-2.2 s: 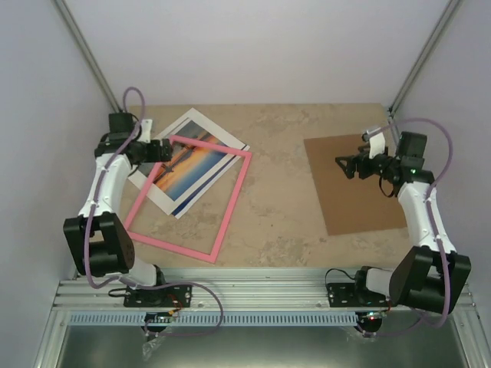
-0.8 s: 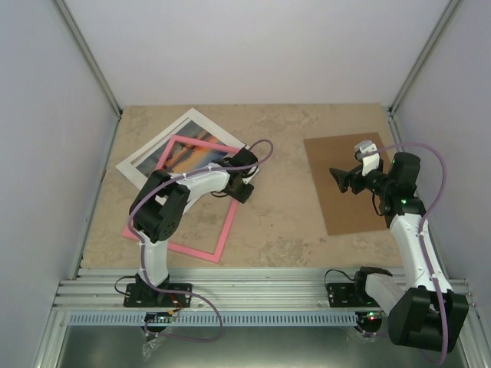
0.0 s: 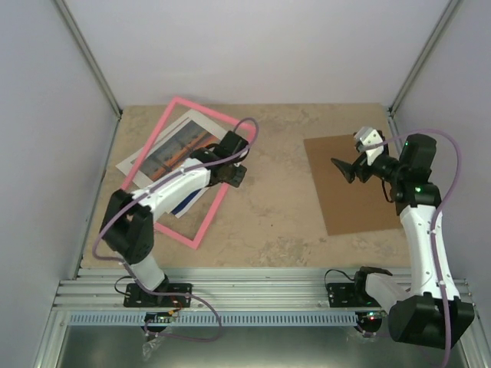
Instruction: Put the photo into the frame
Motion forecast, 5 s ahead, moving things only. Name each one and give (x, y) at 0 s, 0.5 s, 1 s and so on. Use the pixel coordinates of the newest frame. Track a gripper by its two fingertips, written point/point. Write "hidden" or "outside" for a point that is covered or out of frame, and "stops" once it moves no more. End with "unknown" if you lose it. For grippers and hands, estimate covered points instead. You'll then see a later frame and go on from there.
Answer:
pink wooden picture frame: (186, 169) (227, 156) (263, 148) (272, 159) (273, 159) (280, 155) (280, 157) (279, 156) (272, 154) (265, 170) (265, 183)
robot's left gripper: (230, 171)/(236, 174) (247, 139)/(252, 143) (265, 170)/(265, 176) (263, 180)/(260, 185) (262, 160)/(258, 174) (235, 118)/(253, 140) (248, 139)/(256, 150) (245, 139)/(248, 141) (228, 138)/(230, 137) (222, 154)/(223, 152) (222, 167)/(224, 164)
robot's right gripper: (333, 159)/(355, 134) (338, 137)/(361, 104) (321, 124)/(343, 84) (317, 104)/(331, 82) (326, 91)/(331, 84) (329, 95)/(334, 88) (330, 102)/(334, 95) (324, 104)/(348, 76) (339, 125)/(364, 113) (330, 159)/(346, 157) (330, 164)/(345, 165)

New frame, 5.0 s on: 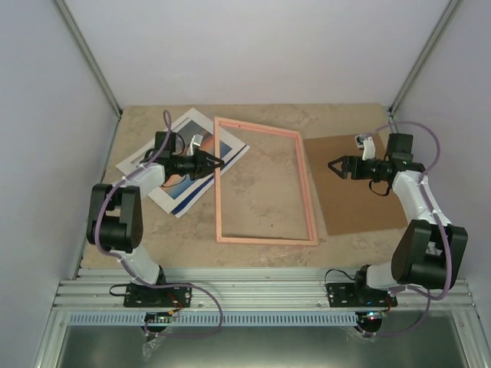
clear plastic sheet: (182, 159) (182, 159) (182, 159) (182, 159) (182, 159) (182, 158) (182, 155) (182, 154) (177, 150) (163, 141) (145, 129)
robot's left gripper: (222, 166)/(224, 163) (226, 166)/(228, 163) (220, 171)/(229, 166) (193, 156)/(212, 158) (154, 185)/(172, 202) (154, 185)/(168, 203) (155, 189)/(164, 204) (161, 192)/(161, 193) (150, 178)/(150, 178) (129, 149)/(129, 149) (109, 109)/(109, 109)
robot's right gripper: (330, 164)/(345, 165) (331, 165)/(345, 168) (331, 165)/(345, 167) (331, 164)/(346, 166) (328, 161)/(342, 160) (327, 160)/(342, 158) (328, 159)/(342, 158) (328, 159)/(343, 158) (329, 157)/(344, 155) (329, 153)/(345, 148) (334, 139)/(352, 126)

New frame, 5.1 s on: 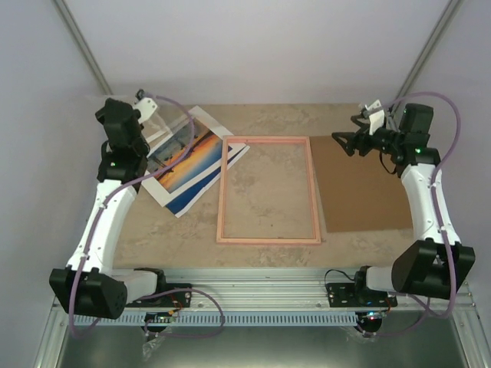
clear plastic sheet: (140, 127) (186, 126) (213, 130) (222, 129) (227, 127) (233, 122) (256, 94) (270, 89) (265, 124) (260, 153) (261, 173)
robot's left gripper: (110, 101)/(110, 101) (165, 109)/(165, 109) (185, 103)/(185, 103) (188, 102)/(189, 102) (192, 103)/(192, 103) (197, 106)/(197, 106) (181, 91)/(205, 106) (155, 94)/(186, 99) (152, 117)/(178, 114) (154, 118)/(179, 115) (148, 119)/(174, 115)
robot's right gripper: (333, 134)/(351, 119) (288, 128)/(304, 99) (238, 138)/(253, 109) (245, 122)/(252, 111) (252, 118)/(255, 112) (255, 117)/(255, 116) (287, 101)/(287, 100) (313, 101)/(313, 100) (292, 125)/(292, 125) (278, 127)/(278, 128) (273, 152)/(273, 153)

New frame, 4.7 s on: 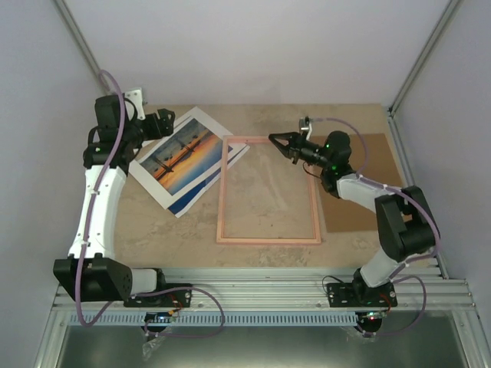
clear plastic sheet: (259, 163) (264, 182) (267, 185) (268, 188) stops
robot's left gripper: (148, 118)/(174, 114) (150, 120)/(175, 116) (152, 123)/(177, 118) (153, 124)/(177, 120) stops
robot's right gripper: (270, 136)/(270, 136) (277, 164)/(277, 165) (286, 169)/(286, 169) (286, 175)/(286, 175) (290, 177)/(290, 177) stops

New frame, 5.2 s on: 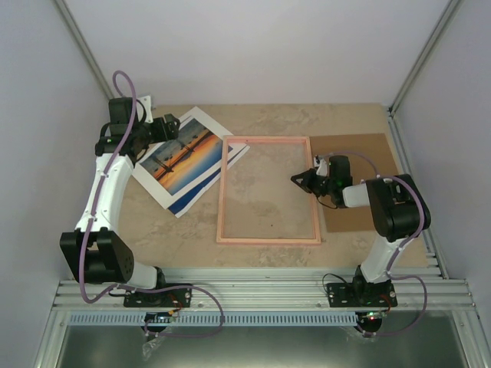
robot's right gripper: (292, 178)/(293, 178) (294, 179)/(295, 179) (295, 178)/(296, 179) (296, 178)/(296, 179) (296, 178)/(296, 179) (297, 178)/(297, 178) (295, 177)/(298, 179) (289, 170)/(300, 177) (286, 167)/(305, 175) (290, 168)/(311, 176) (291, 164)/(312, 168)

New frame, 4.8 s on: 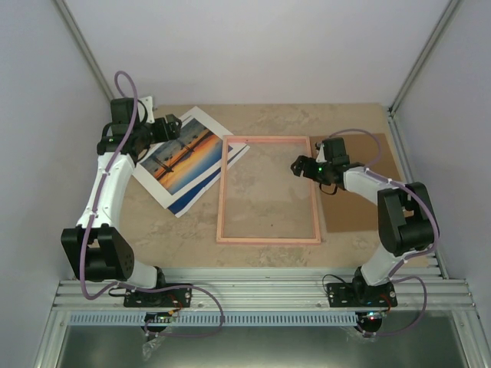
pink wooden picture frame: (269, 189) (269, 189) (269, 189) (269, 189) (269, 189) (269, 189) (267, 190) (264, 193) (260, 196) stops
clear plastic sheet: (269, 189) (269, 189) (269, 189) (269, 189) (269, 189) (269, 189) (267, 190) (264, 193) (260, 196) stops
white mat border: (180, 155) (180, 155) (180, 155) (180, 155) (180, 155) (182, 154) (180, 147) (165, 132) (151, 117) (182, 112) (224, 111)
robot's left gripper: (157, 127)/(180, 122) (159, 129)/(183, 127) (175, 155)/(198, 162) (191, 165)/(209, 179) (173, 181)/(188, 199) (172, 184)/(180, 197) (169, 186)/(169, 186) (148, 167)/(148, 167) (127, 132)/(127, 132) (112, 86)/(112, 86) (178, 103)/(178, 103)
robot's right gripper: (292, 167)/(313, 173) (293, 161)/(312, 160) (298, 170)/(311, 163) (299, 180)/(310, 172) (298, 185)/(310, 178) (302, 181)/(314, 174) (309, 177)/(322, 170) (310, 176)/(323, 170) (314, 173)/(327, 167) (315, 169)/(327, 161) (329, 119)/(348, 91)

